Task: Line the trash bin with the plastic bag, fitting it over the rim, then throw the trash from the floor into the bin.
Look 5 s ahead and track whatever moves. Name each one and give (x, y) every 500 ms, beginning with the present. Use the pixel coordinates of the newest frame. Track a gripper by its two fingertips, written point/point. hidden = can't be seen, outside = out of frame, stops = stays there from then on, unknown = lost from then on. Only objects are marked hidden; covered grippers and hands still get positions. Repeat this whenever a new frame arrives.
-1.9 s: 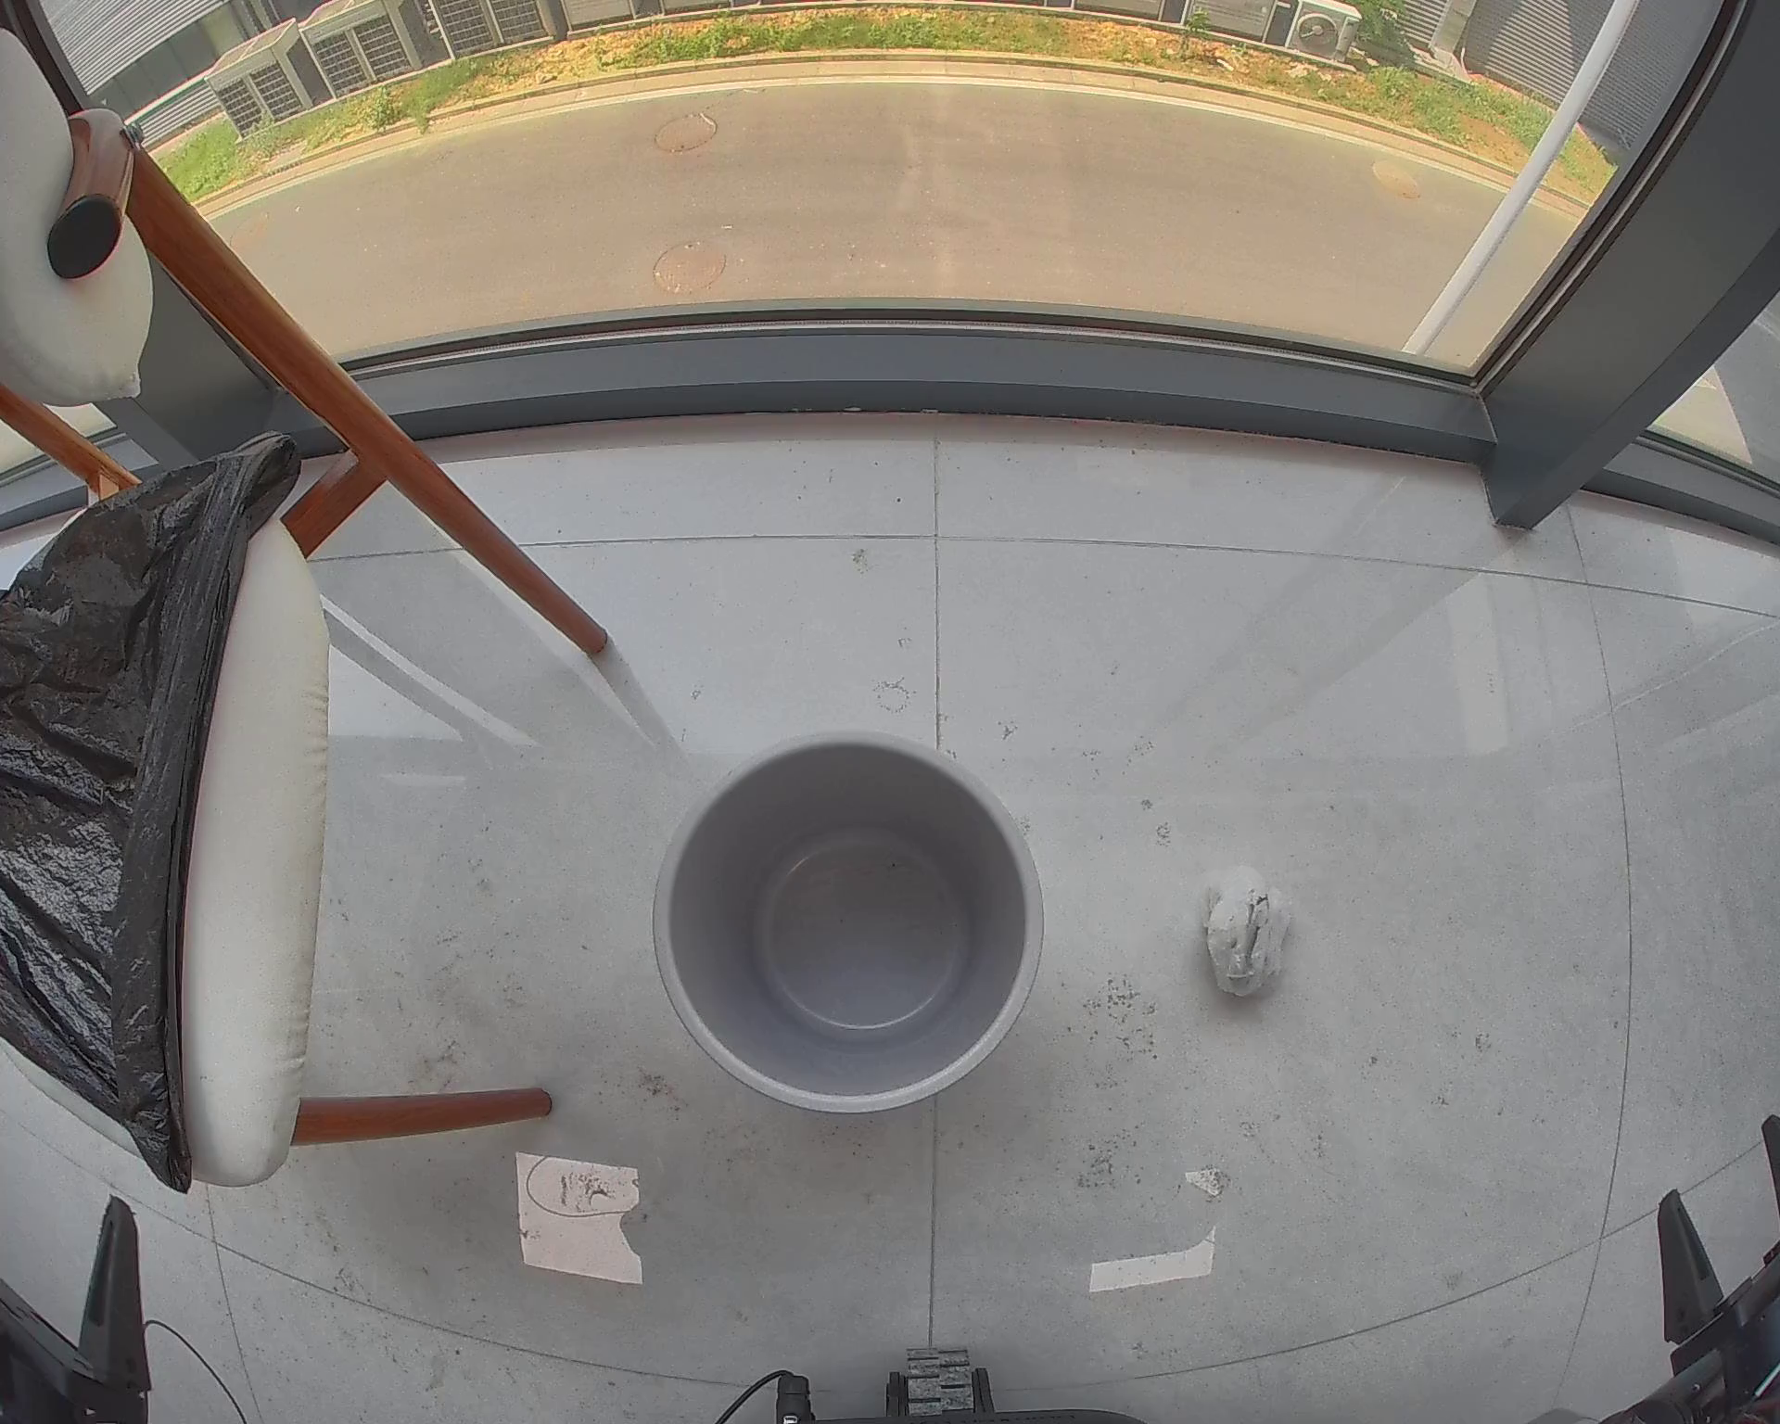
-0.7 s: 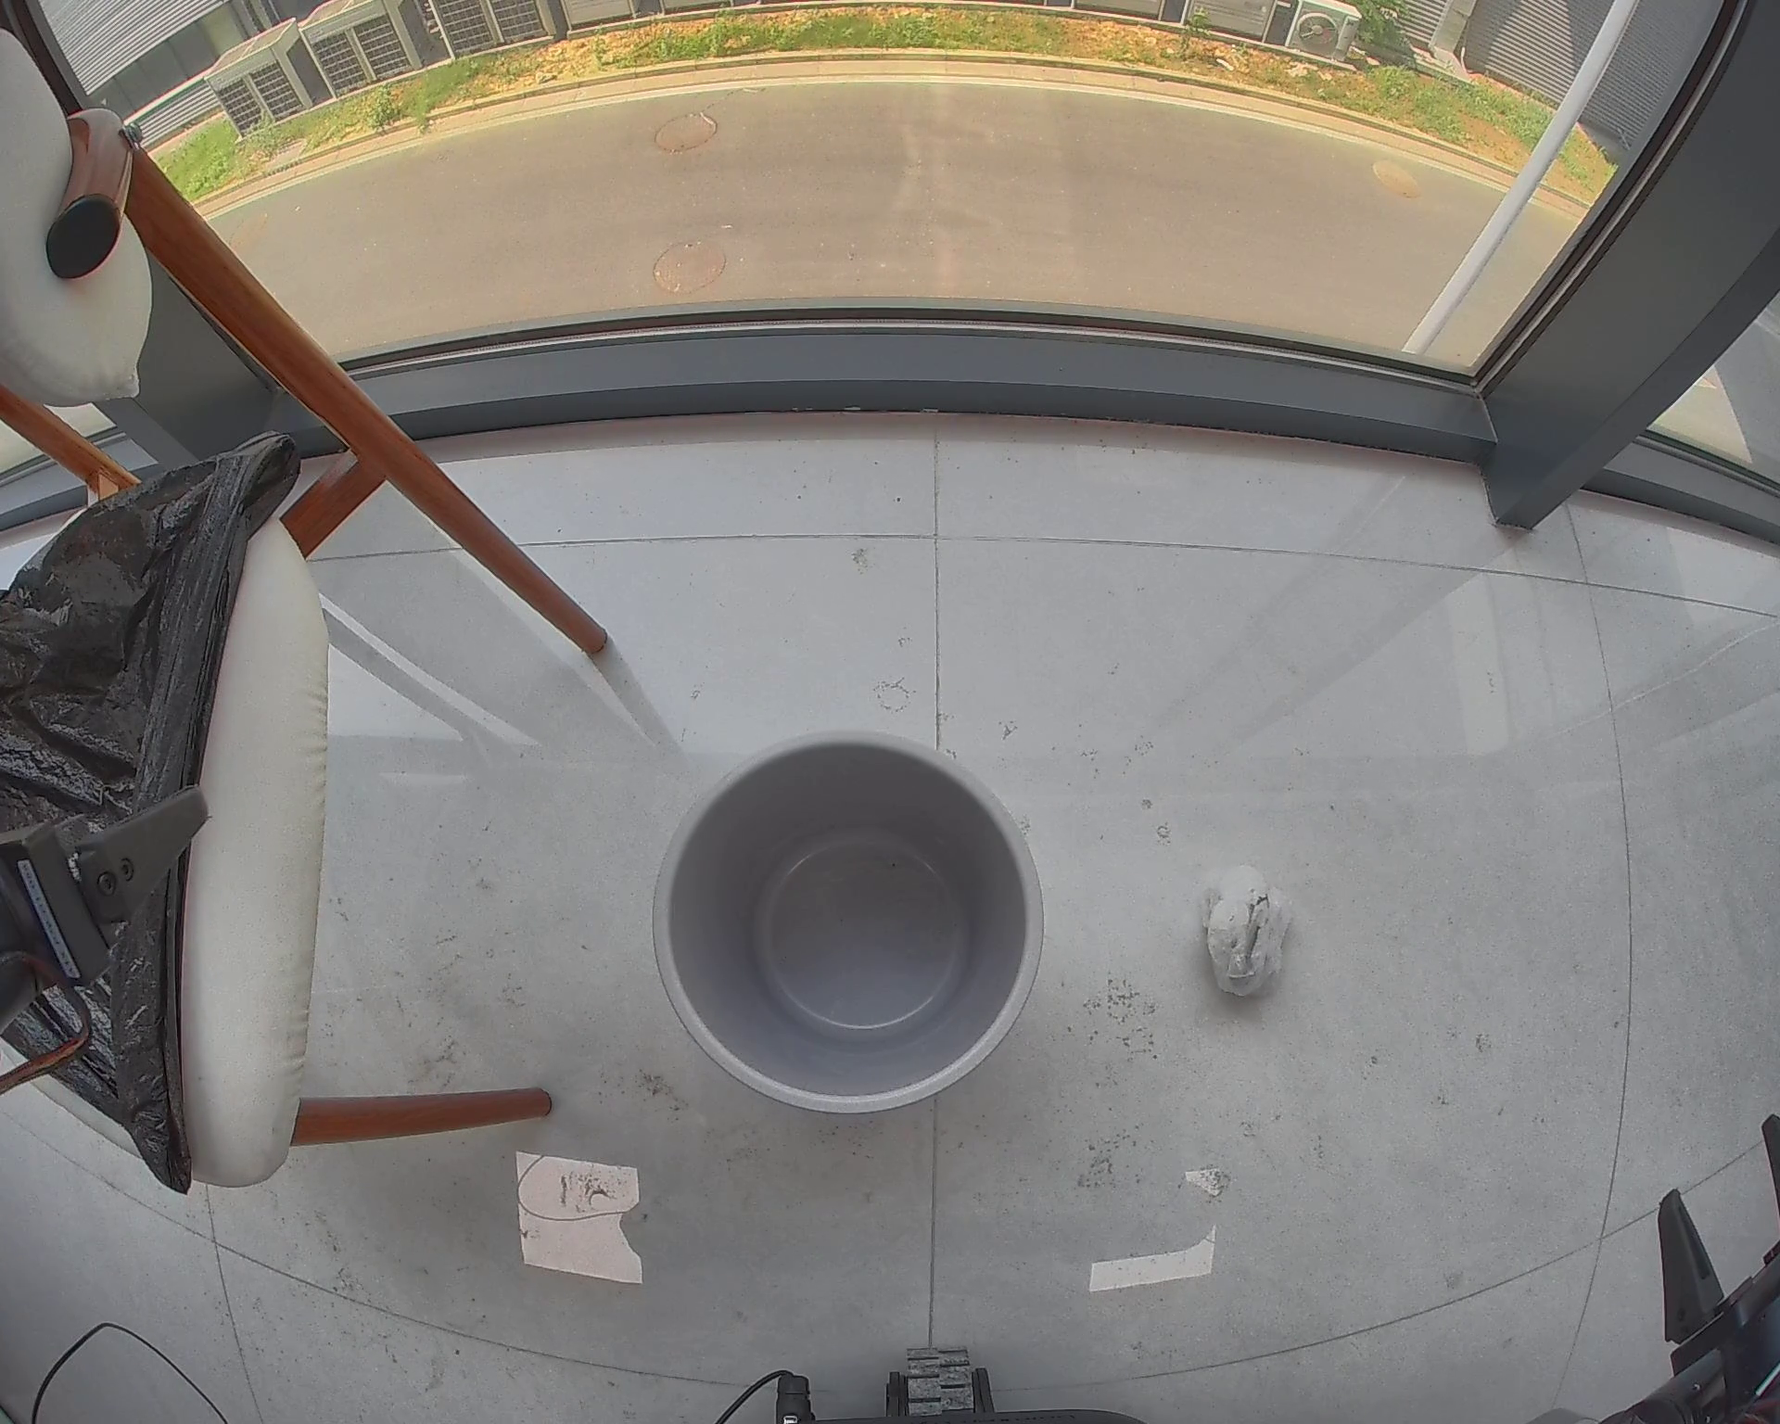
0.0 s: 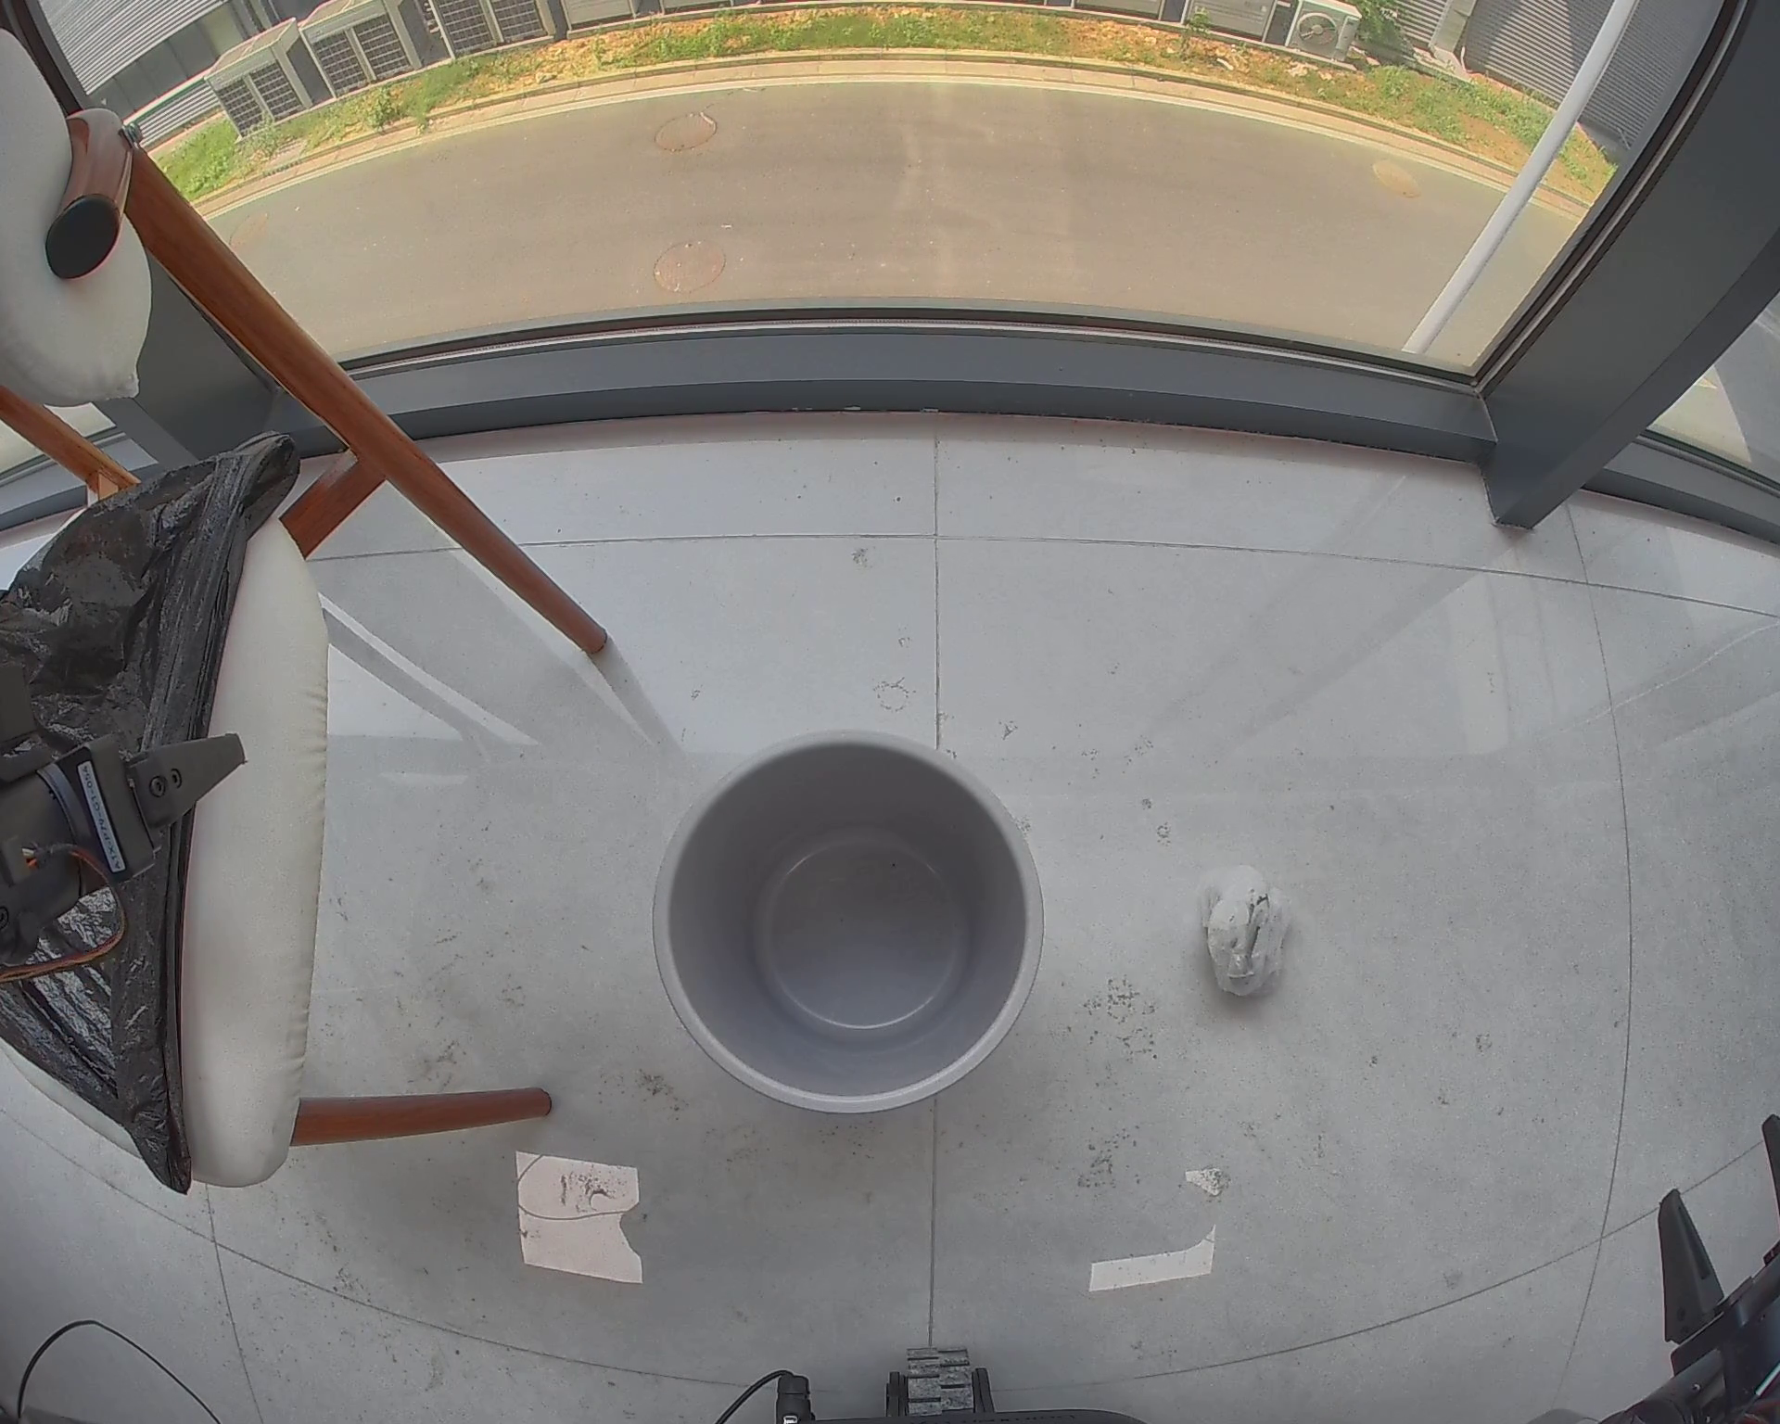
black plastic bag: (106, 765) (104, 765) (103, 763) (103, 746) (116, 744) (171, 732) (288, 722) (440, 728) (621, 756) (809, 850) (822, 861)
robot's left gripper: (128, 796)/(235, 748) (160, 741)/(270, 697) (197, 742)/(224, 731) (184, 705)/(192, 701) (200, 683)/(206, 680) (259, 720)/(263, 719) (384, 756)/(388, 757) (563, 851)/(567, 857) (749, 865)/(756, 871) (908, 945)/(917, 953) (896, 930)/(907, 937)

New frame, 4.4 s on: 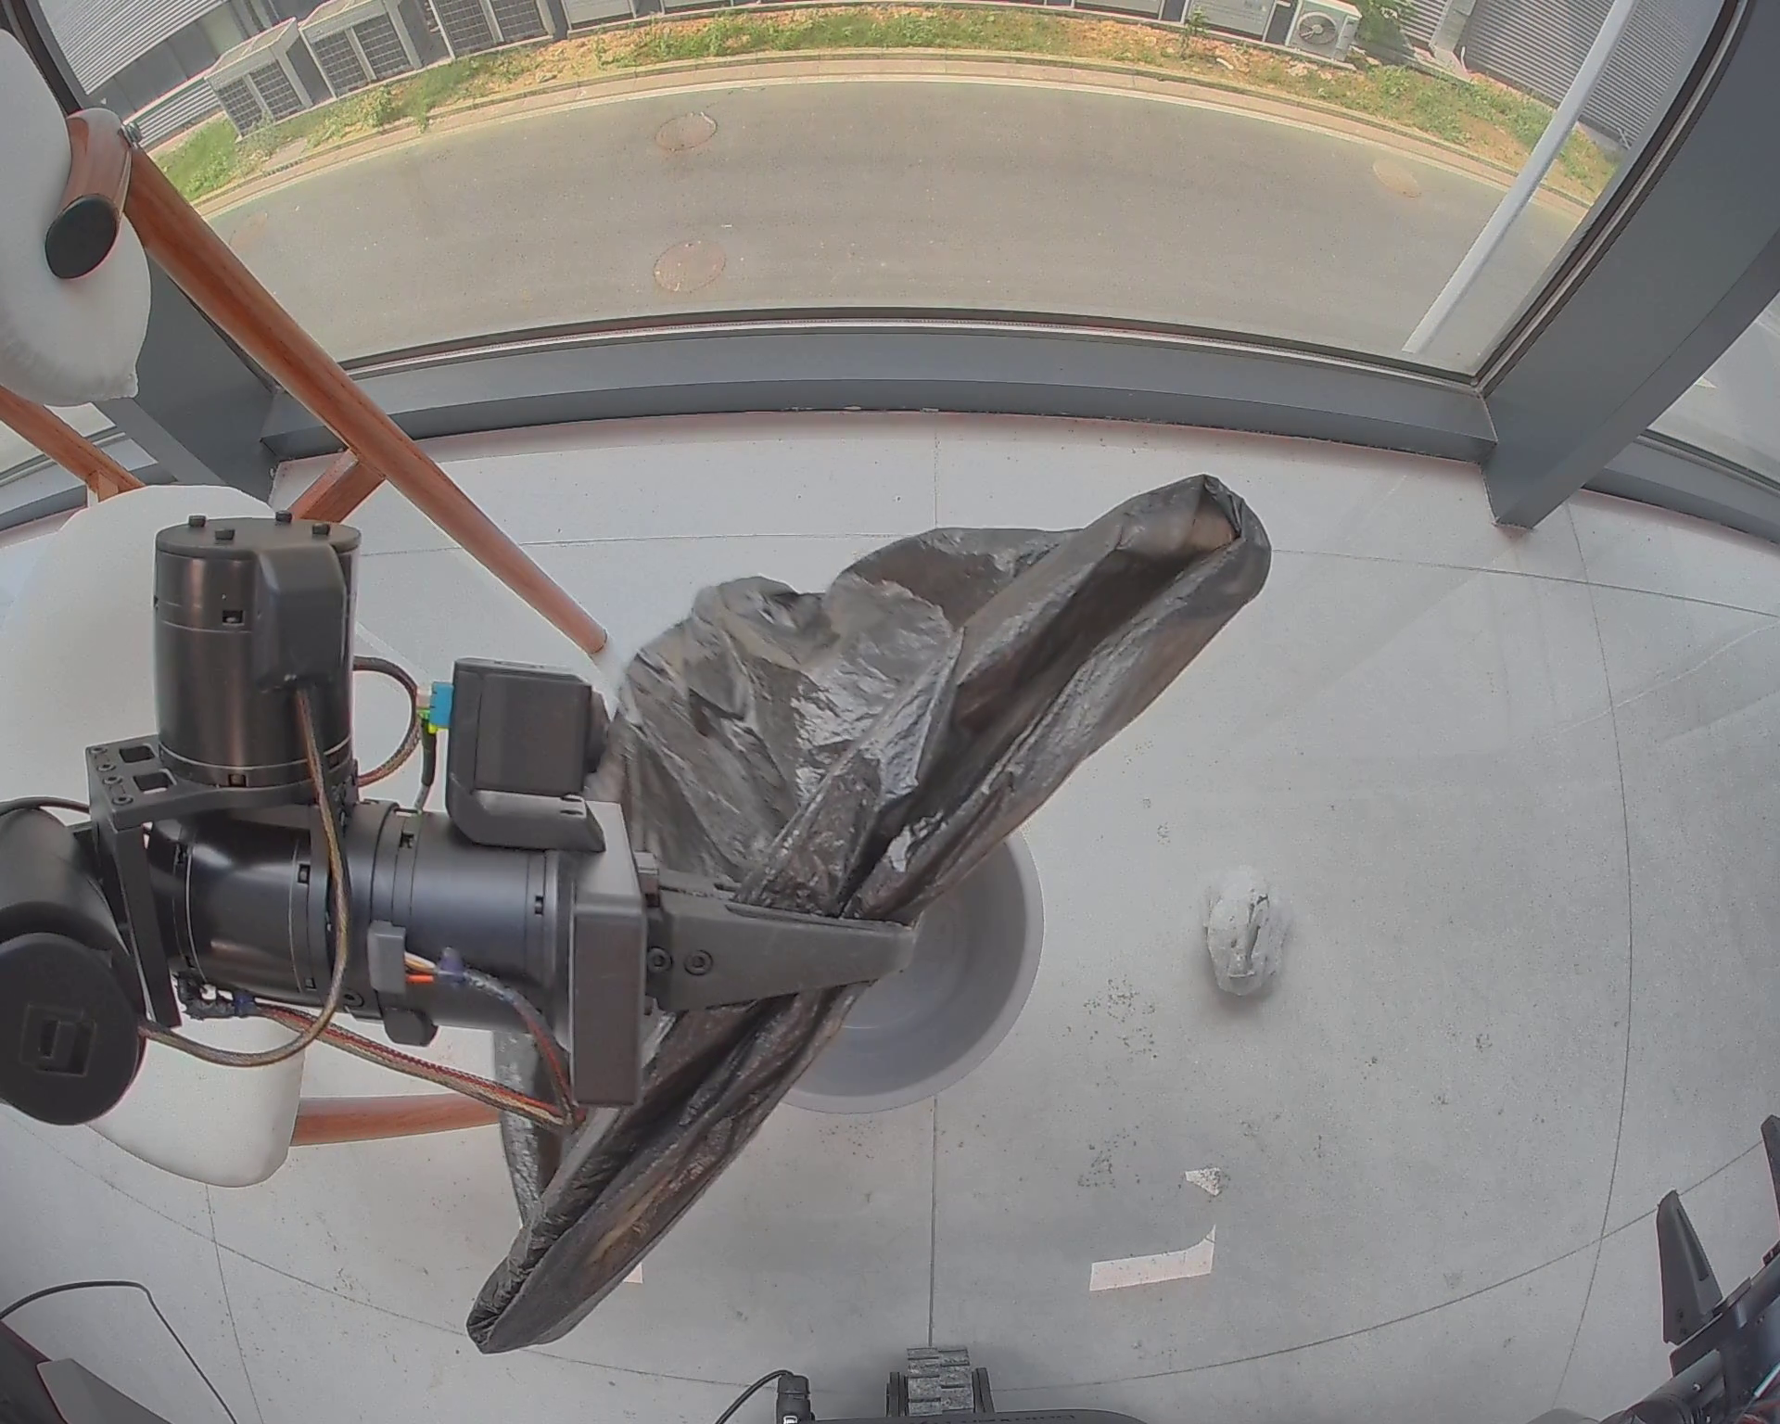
black plastic bag: (807, 848) (820, 858) (833, 869) (845, 879) (855, 885) (862, 890) (862, 890) (882, 896) (873, 896) (879, 896) (888, 905)
robot's left gripper: (898, 939)/(907, 947) (906, 946)/(916, 953) (878, 855)/(889, 863) (889, 868)/(900, 876) (909, 893)/(920, 902) (912, 889)/(924, 898) (914, 891)/(926, 900) (933, 901)/(944, 911) stops
robot's right gripper: (1670, 1195)/(1765, 1128) (1671, 1194)/(1765, 1127) (1668, 1197)/(1765, 1127) (1722, 1145)/outside (1702, 907)/(1718, 909) (1513, 746)/(1572, 792) (1327, 726)/(1421, 767) (1177, 651)/(1301, 699) (1111, 597)/(1243, 648) (1100, 650)/(1234, 684) (1154, 691)/(1162, 693)

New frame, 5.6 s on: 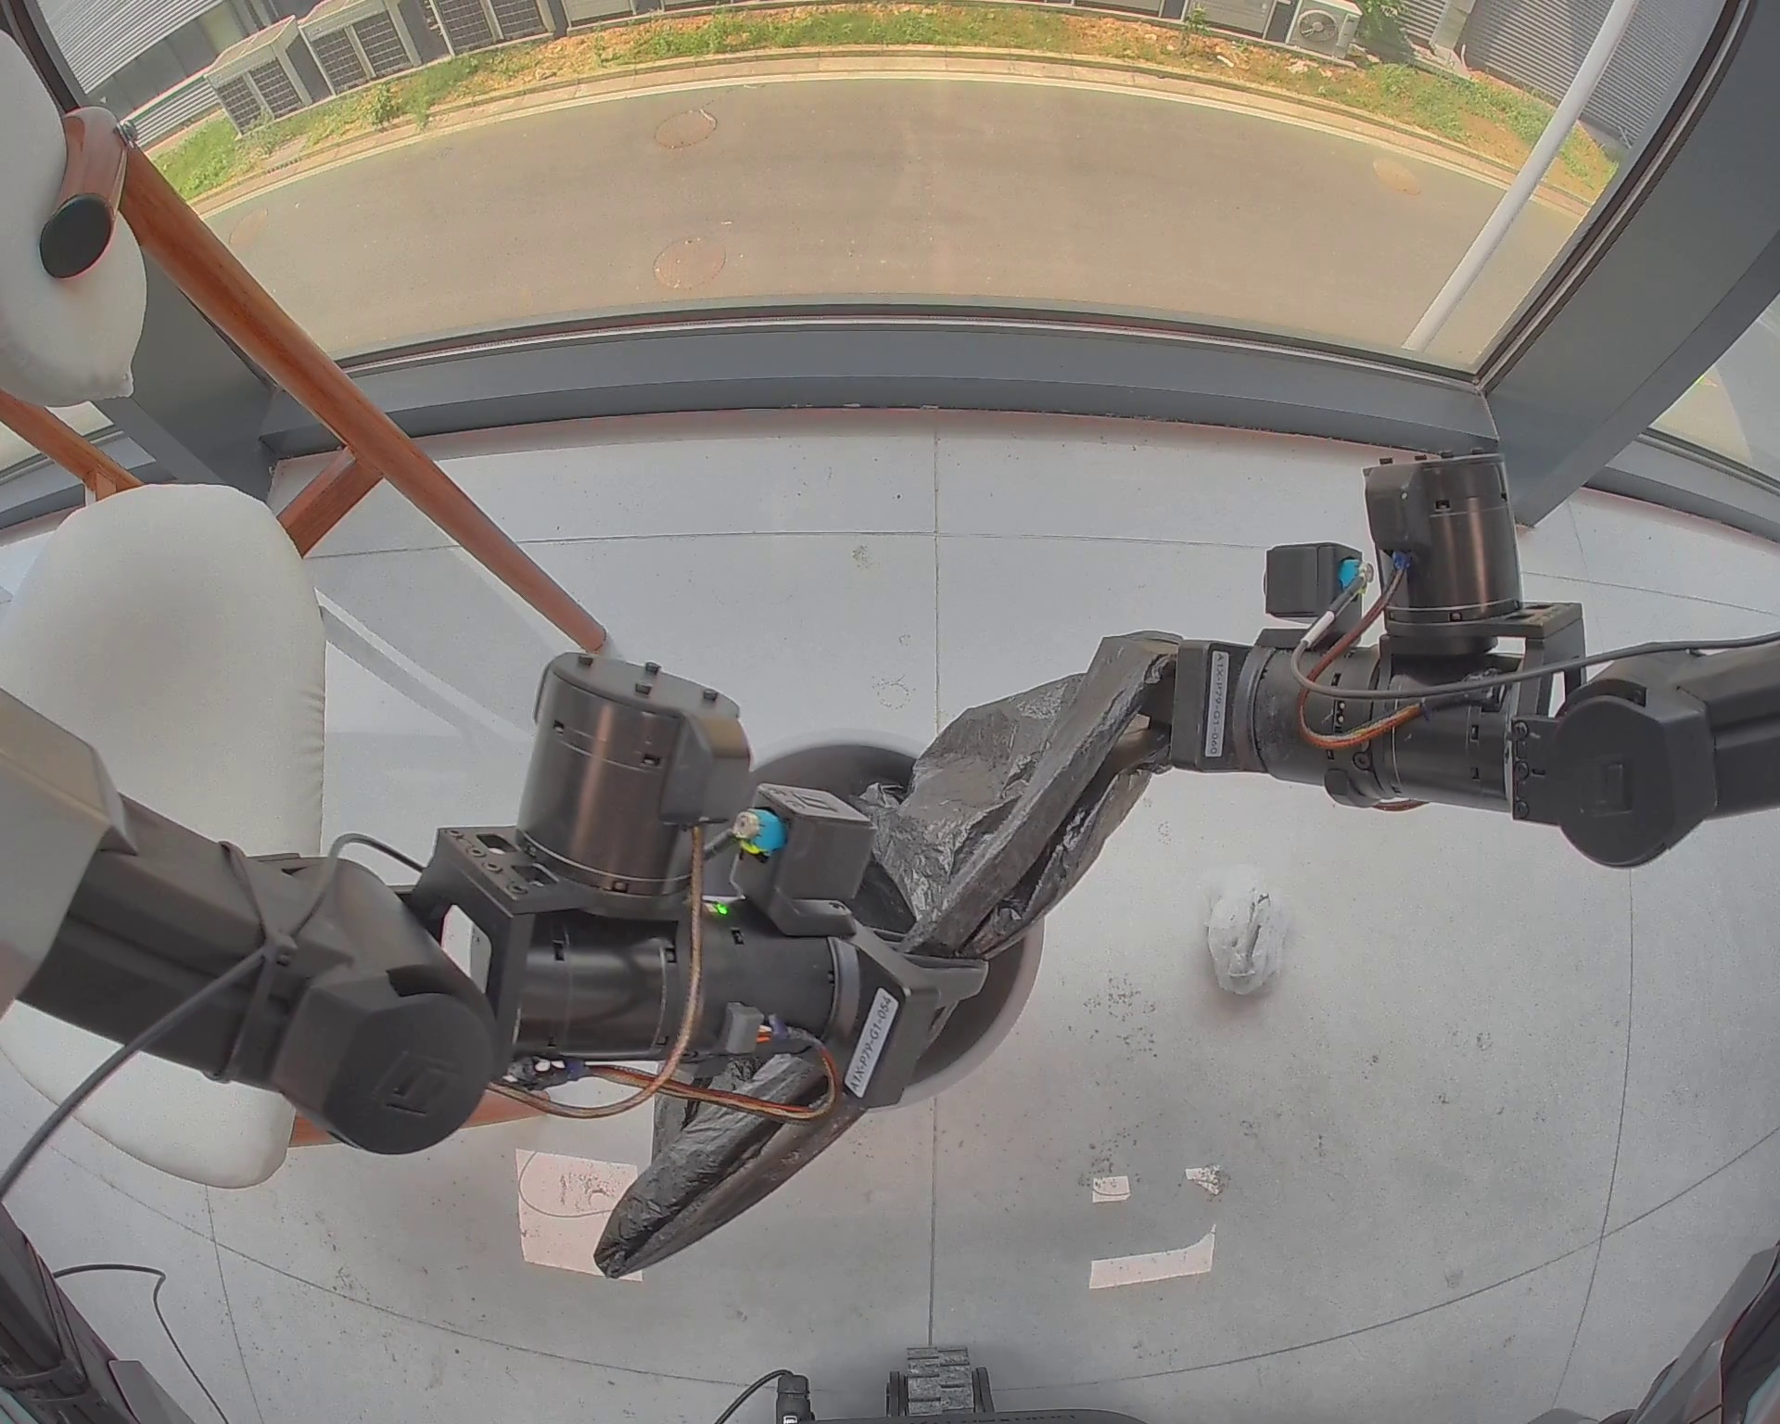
black plastic bag: (904, 923) (926, 959) (966, 941) (980, 933) (986, 927) (990, 923) (979, 915) (934, 893) (912, 886) (890, 880) (868, 873)
robot's left gripper: (966, 966)/(977, 974) (978, 978)/(1033, 1018) (950, 967)/(1087, 1064) (970, 977)/(1107, 1067) (994, 968)/(1123, 1041) (1057, 993)/(1064, 997) (1006, 957)/(1014, 960) (876, 893)/(884, 895) (780, 840)/(787, 842) (736, 792)/(743, 793) (708, 771)/(716, 773)
robot's right gripper: (1123, 701)/(1129, 701) (1125, 738)/(1131, 739) (1123, 745)/(1129, 745) (1128, 737)/(1134, 738) (1133, 735)/(1139, 736) (1144, 736)/(1149, 736) (1137, 744)/(1143, 744) (1085, 683)/(1091, 683) (1046, 689)/(1052, 688) (999, 645)/(1004, 645) (964, 646)/(969, 646)

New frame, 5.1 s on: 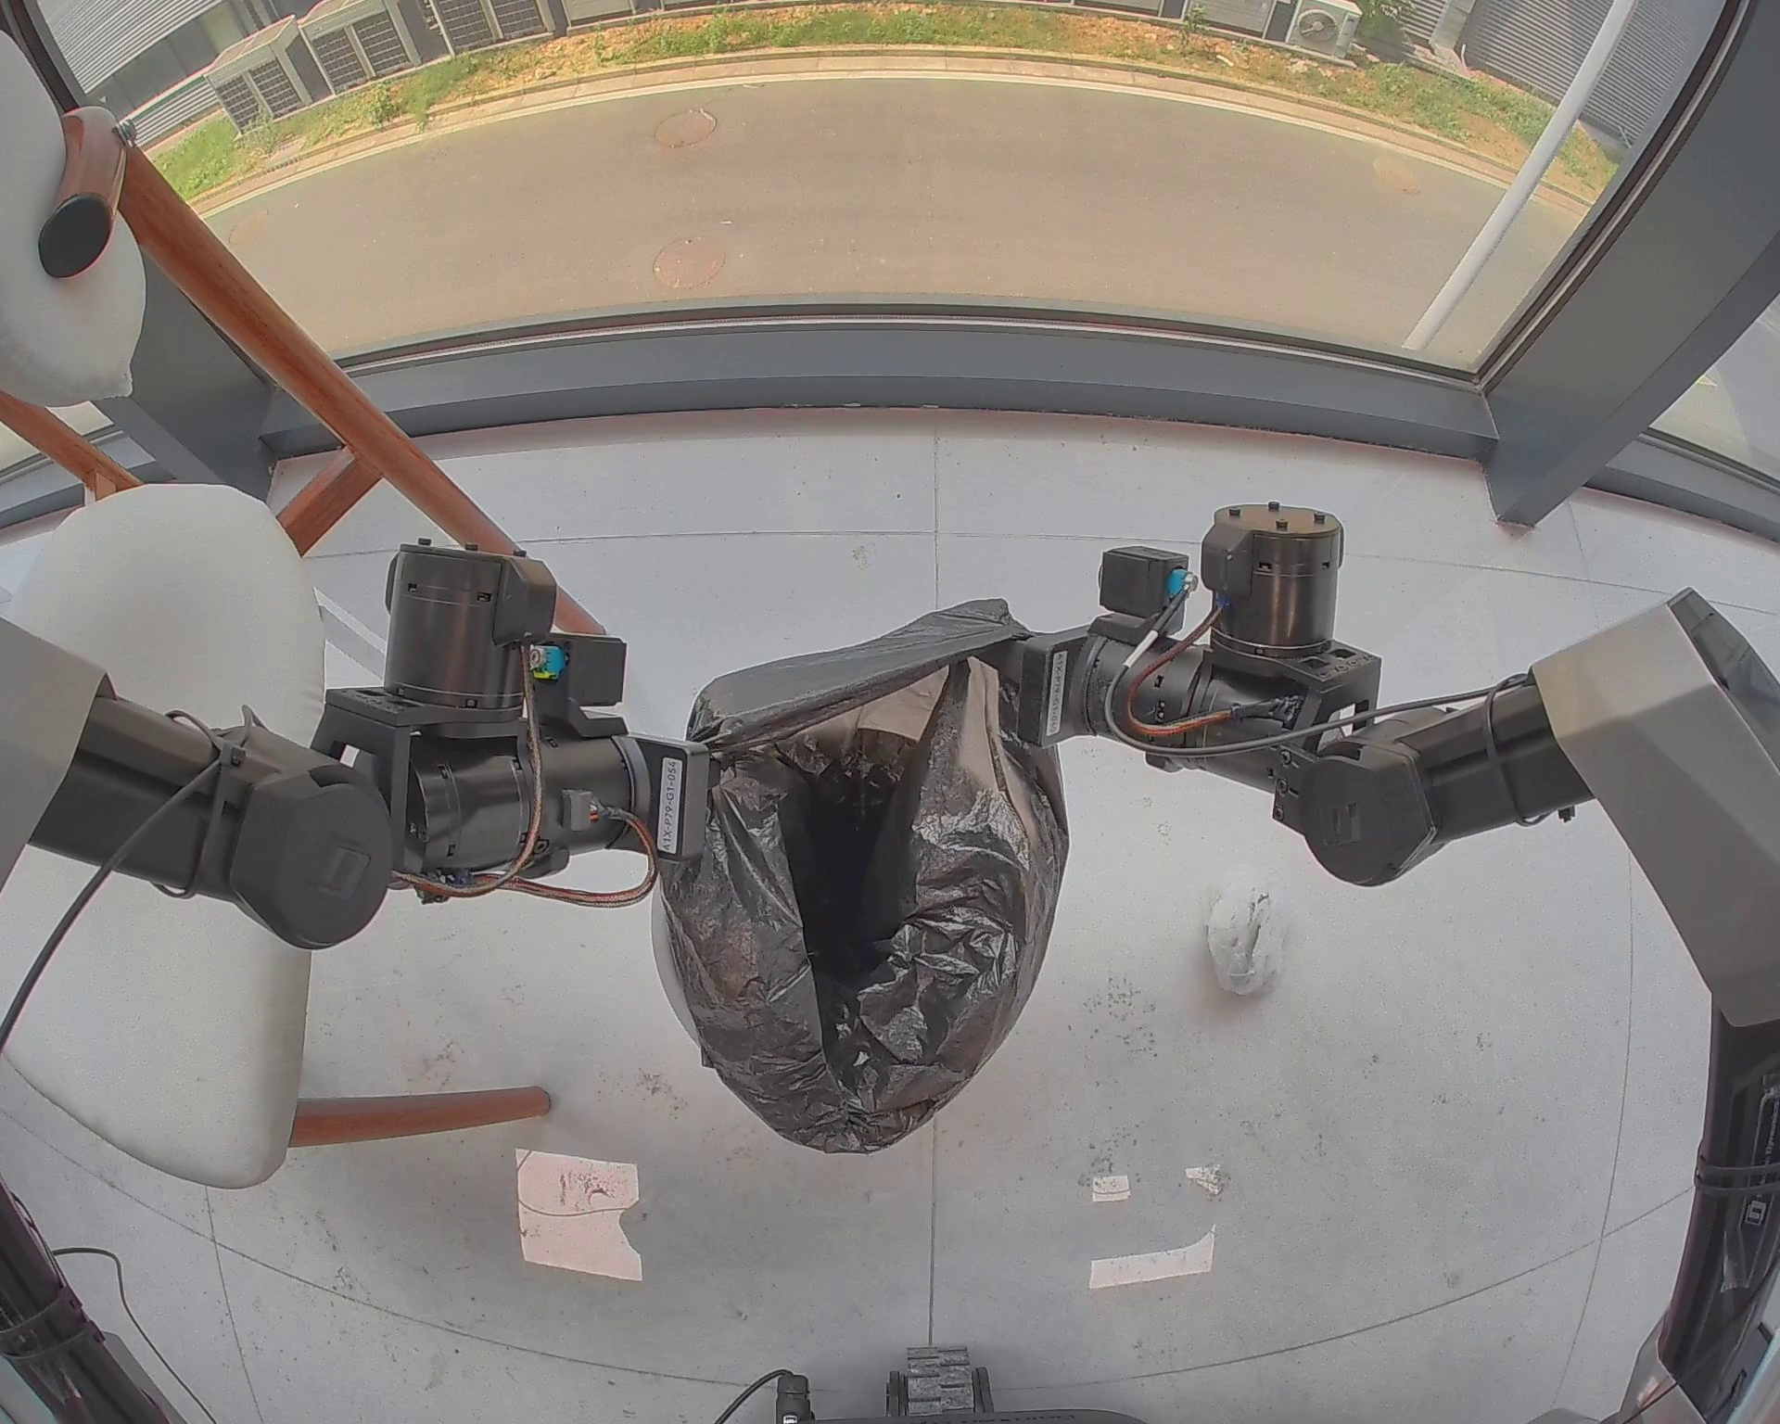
black plastic bag: (865, 873) (857, 884) (848, 893) (829, 898) (823, 904) (832, 912) (834, 912) (838, 912) (837, 910) (814, 914) (820, 920)
robot's left gripper: (707, 772)/(715, 773) (709, 784)/(716, 785) (688, 783)/(695, 784) (635, 786)/(642, 787) (614, 795)/(621, 797) (544, 771)/(677, 810) (516, 823)/(649, 875) (619, 831)/(756, 887) (677, 845)/(689, 849) (614, 836)/(618, 837) (608, 844)/(624, 849)
robot's right gripper: (967, 642)/(973, 641) (930, 723)/(1032, 685) (1075, 660)/(1172, 627) (1143, 639)/(1238, 606) (1165, 635)/(1259, 604) (1196, 618)/(1290, 591) (1281, 636)/(1370, 613) (1308, 631)/(1396, 610) stops

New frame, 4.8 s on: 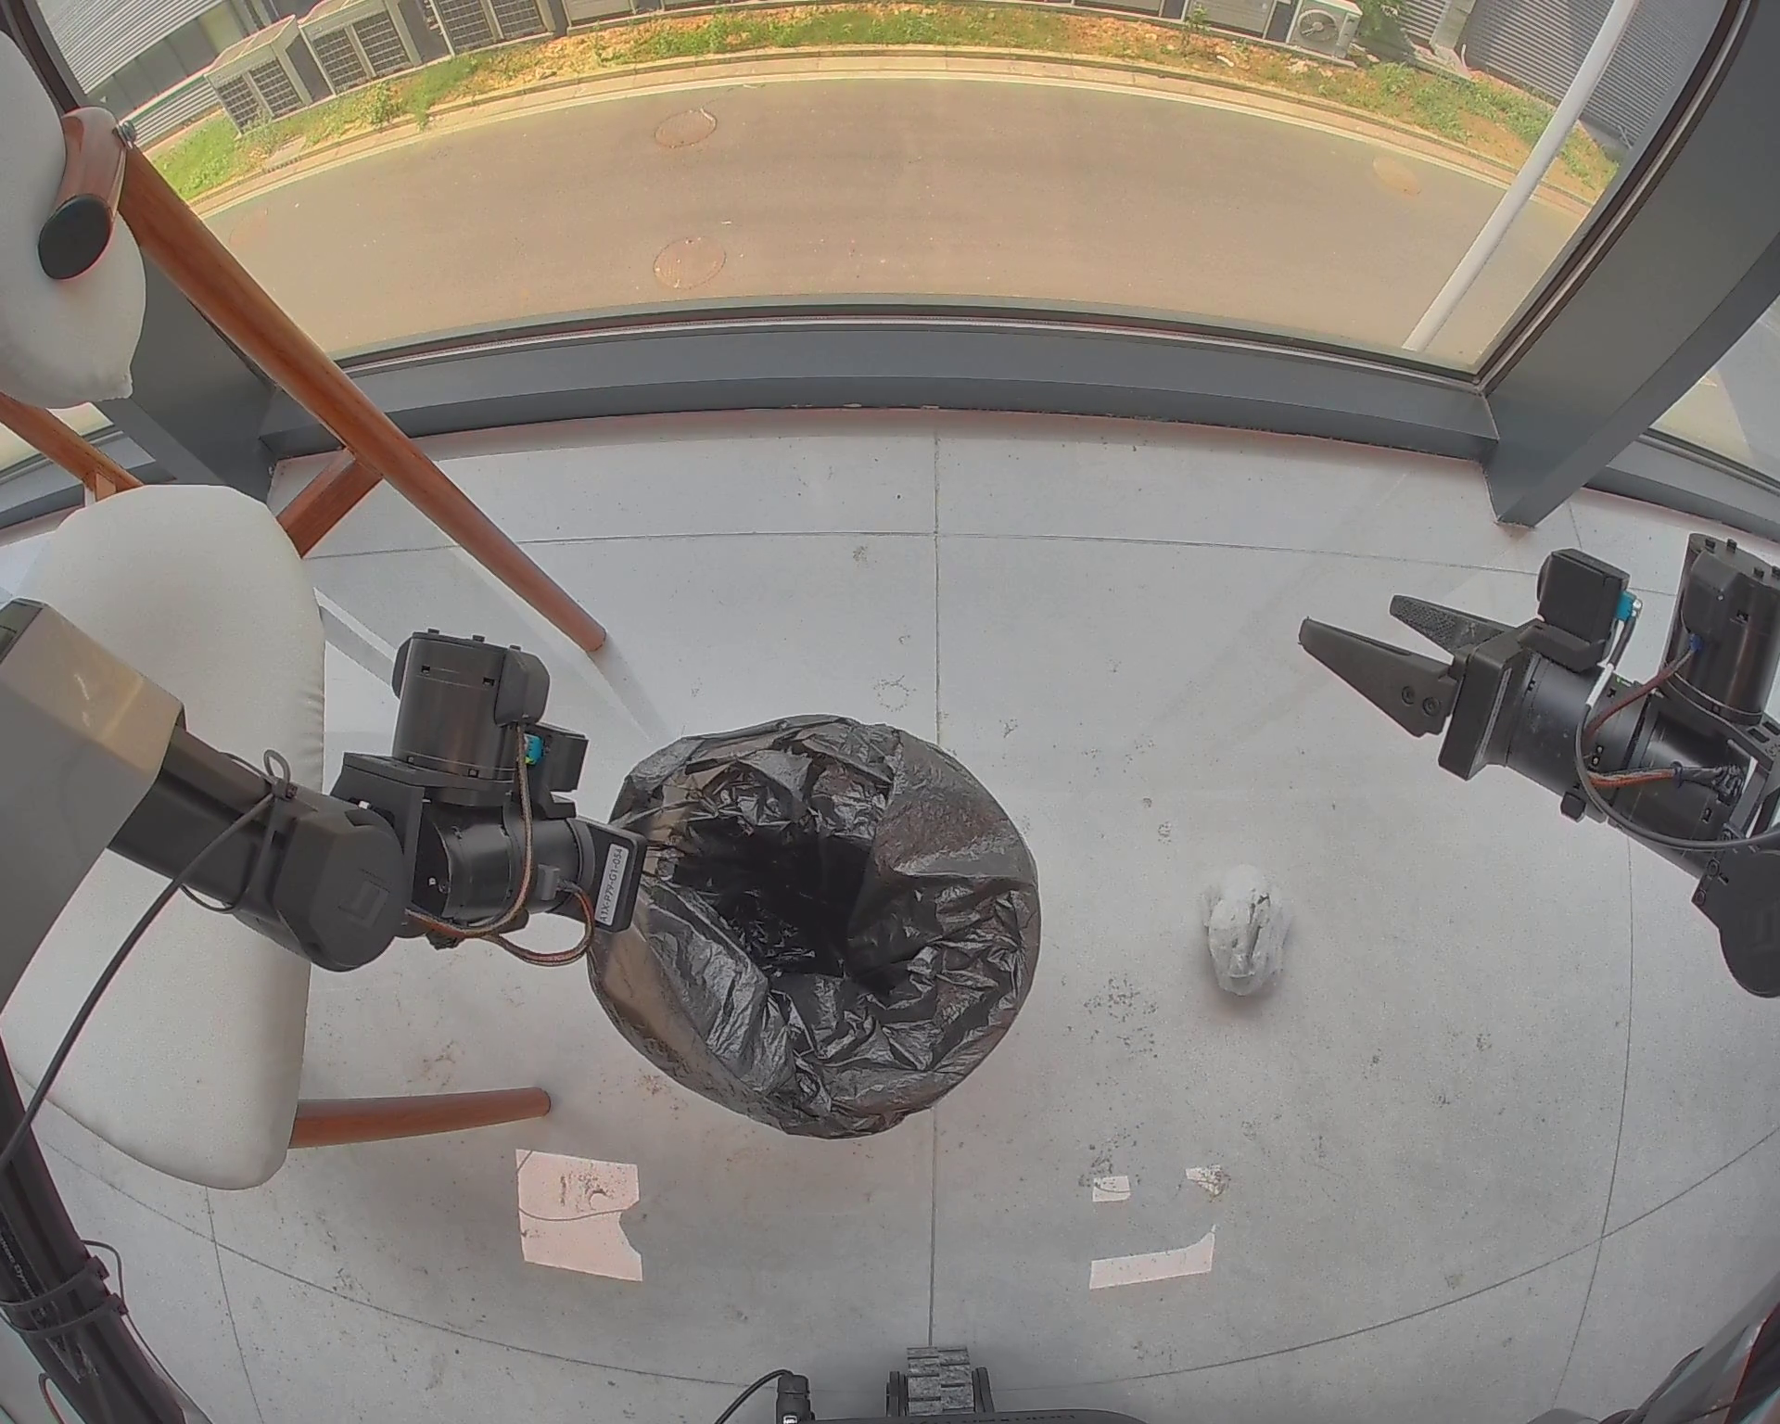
crumpled white trash: (1243, 932) (1243, 932) (1243, 932) (1243, 932) (1243, 932) (1243, 932) (1243, 932) (1254, 938) (1314, 899) (1312, 818) (1172, 800)
robot's left gripper: (613, 849)/(617, 851) (554, 827)/(683, 871) (559, 839)/(694, 896) (529, 819)/(661, 890) (522, 823)/(657, 883) (523, 828)/(658, 888) (527, 831)/(661, 890) (530, 835)/(663, 895) (530, 831)/(664, 891) (530, 819)/(663, 881) (532, 816)/(666, 880)
robot's right gripper: (1306, 633)/(1394, 612) (1333, 631)/(1420, 615) (1344, 710)/(1434, 706) (1293, 777)/(1382, 773) (1260, 864)/(1349, 853) (1232, 892)/(1322, 875) (1207, 906)/(1297, 882) (1250, 914)/(1257, 913) (1304, 873)/(1311, 871) (1323, 761)/(1330, 760) (1175, 727)/(1184, 724)

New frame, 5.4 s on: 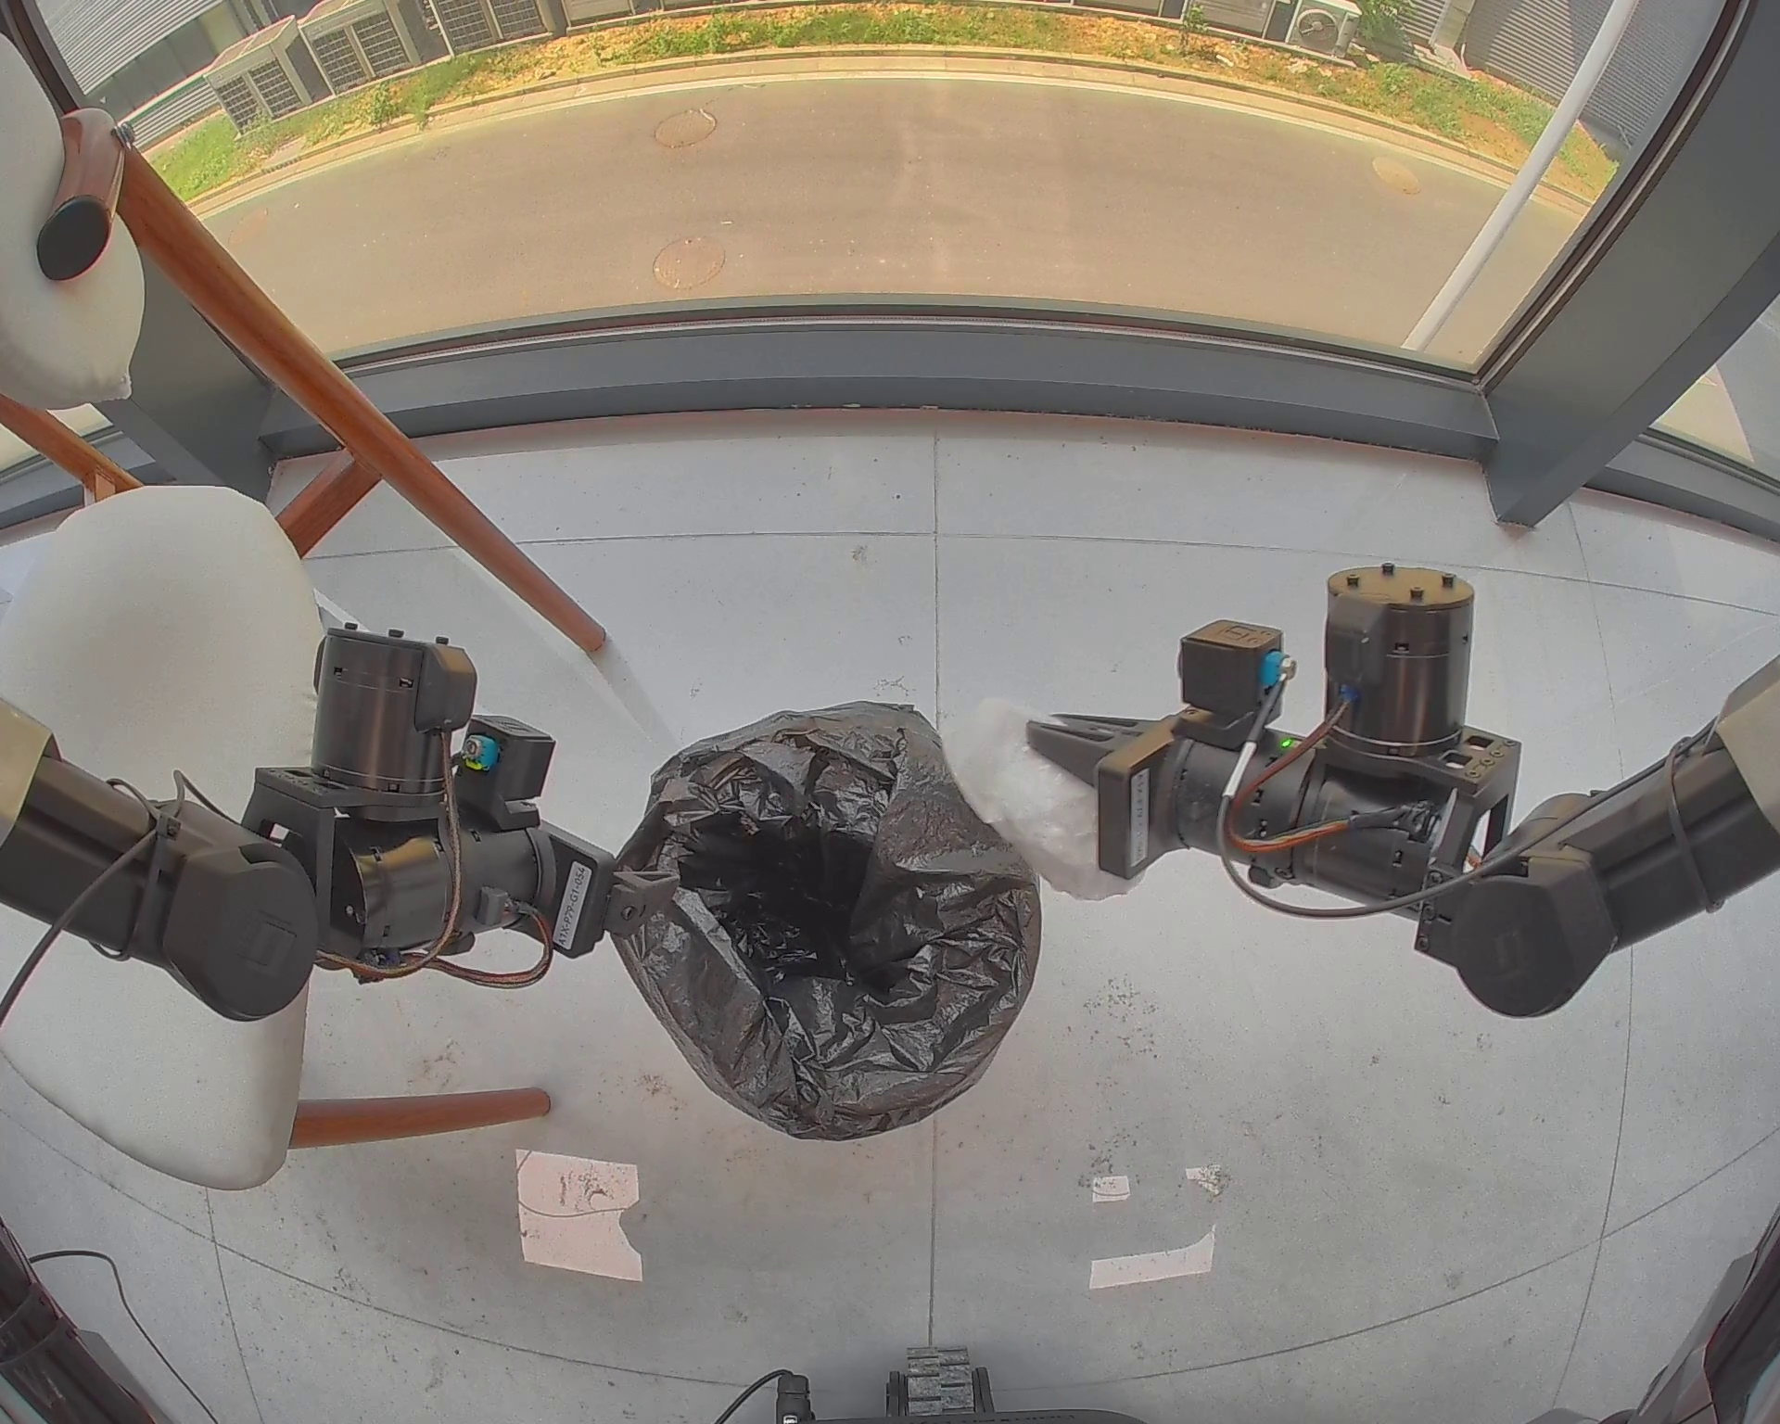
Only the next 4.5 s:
crumpled white trash: (1037, 798) (910, 865) (883, 896) (880, 916) (862, 940) stops
robot's left gripper: (533, 817)/(668, 881) (533, 816)/(668, 880) (538, 819)/(672, 884) (540, 836)/(673, 910) (495, 863)/(630, 954) (354, 909)/(498, 1021) (151, 970)/(291, 1059) (83, 1075)/(224, 1174) (113, 1179)/(254, 1278) (95, 1200)/(223, 1267)
robot's right gripper: (1033, 736)/(1043, 731) (886, 825)/(896, 818) (852, 832)/(862, 826) (813, 816)/(947, 743) (948, 694)/(1095, 651) (1250, 656)/(1375, 631) (1561, 796)/(1652, 778) (1663, 1017)/(1749, 963) (1639, 1214)/(1738, 1139) (1680, 1184)/(1772, 1126)

